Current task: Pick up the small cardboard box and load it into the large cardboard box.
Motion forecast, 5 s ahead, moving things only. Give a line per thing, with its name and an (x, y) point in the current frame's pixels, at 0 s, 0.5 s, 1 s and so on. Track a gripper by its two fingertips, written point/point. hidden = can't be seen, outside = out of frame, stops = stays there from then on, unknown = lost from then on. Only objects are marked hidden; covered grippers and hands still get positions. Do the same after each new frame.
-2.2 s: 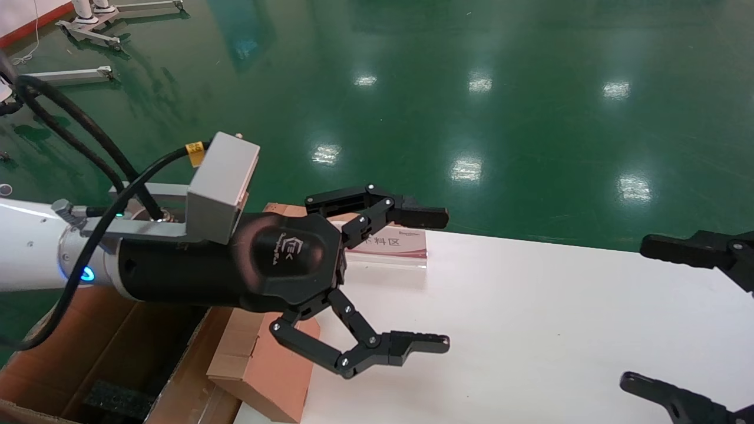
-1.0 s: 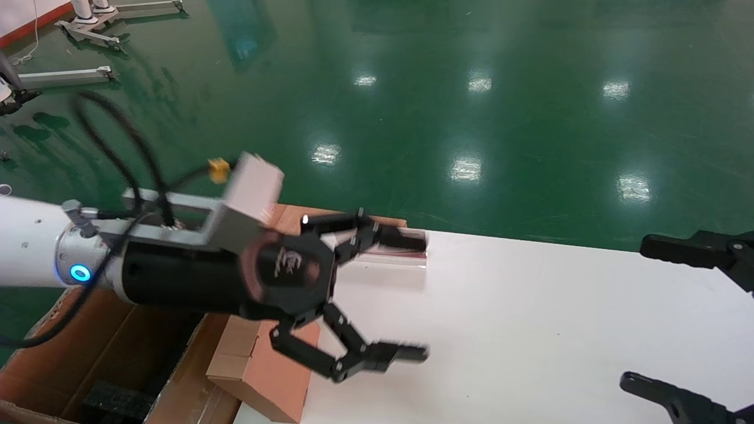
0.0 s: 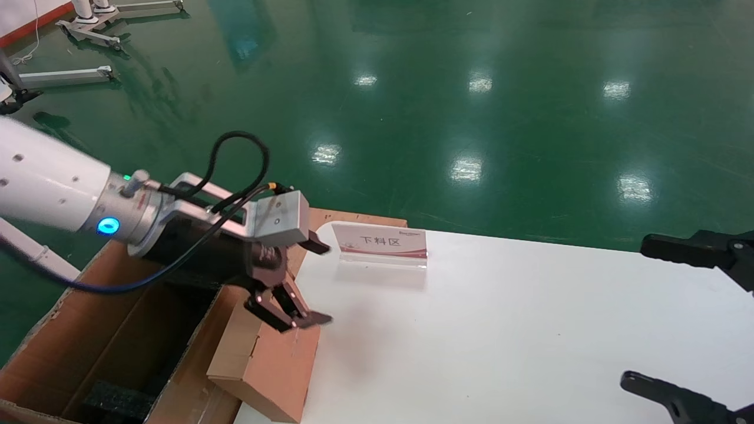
small cardboard box: (266, 343) (266, 343) (266, 343) (266, 343) (266, 343) (263, 343) (262, 343) (257, 339) (257, 326) (264, 217) (176, 146)
robot's left gripper: (333, 323)/(337, 265) (294, 290)/(288, 241) (282, 312)/(267, 267) (276, 338)/(256, 295) (271, 354)/(250, 312) (267, 354)/(246, 313) (266, 354)/(246, 315) (264, 350)/(250, 322) (271, 331)/(265, 319) (278, 233)/(274, 229) (187, 140)/(184, 136)
robot's right gripper: (721, 400)/(732, 270) (721, 400)/(732, 270) (721, 400)/(732, 270) (721, 400)/(732, 270) (721, 400)/(732, 270) (721, 400)/(732, 270) (719, 396)/(729, 271) (704, 374)/(714, 281) (692, 341)/(696, 301) (690, 325)/(692, 315) (690, 323)/(691, 316)

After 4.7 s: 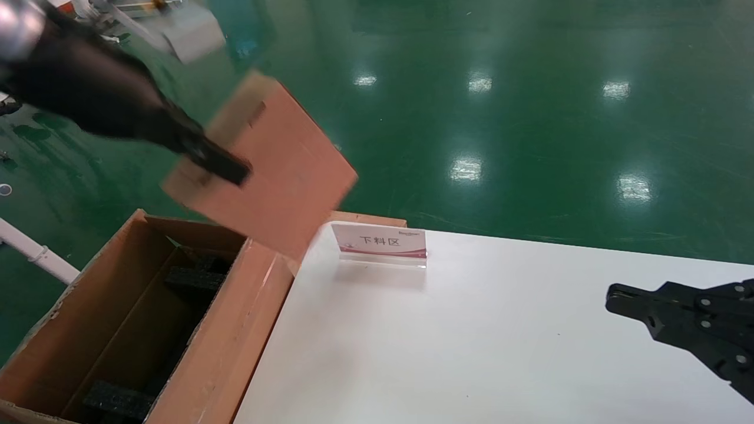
small cardboard box: (260, 166) (119, 133) (108, 183) (98, 233) (87, 283) (93, 302) (97, 311) (101, 312) (104, 313) (112, 320) (120, 328)
robot's left gripper: (254, 180)/(251, 176) (143, 152)/(140, 149) (83, 233)/(80, 230) (66, 278)/(63, 275) (87, 285)/(84, 283) (103, 306)/(100, 303) (105, 311)/(102, 309) (100, 306)/(97, 304) (107, 310)/(104, 308) (104, 324)/(101, 322) (105, 326)/(98, 322)
robot's right gripper: (690, 323)/(691, 316) (690, 324)/(691, 315) (692, 341)/(697, 301) (705, 375)/(715, 280) (718, 395)/(729, 271) stops

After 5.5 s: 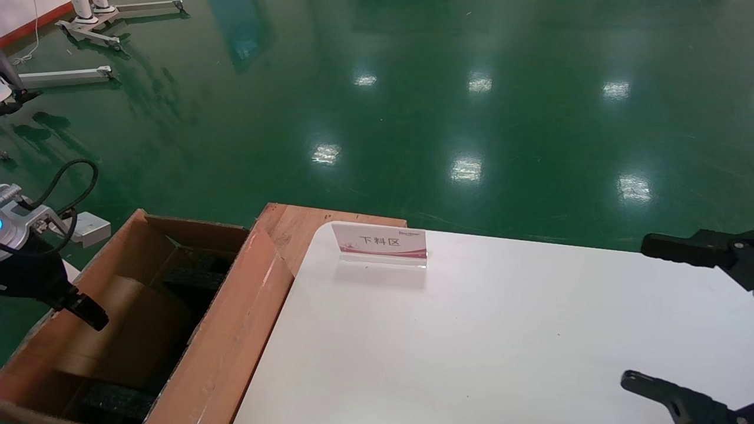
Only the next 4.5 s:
small cardboard box: (128, 336) (153, 339) (167, 342) stops
robot's left gripper: (112, 328)/(92, 315) (171, 272)/(144, 248) (242, 213)/(218, 179) (300, 227)/(284, 185) (385, 270)/(377, 215) (448, 315)/(447, 240) (465, 350)/(470, 247) (443, 360)/(448, 243) stops

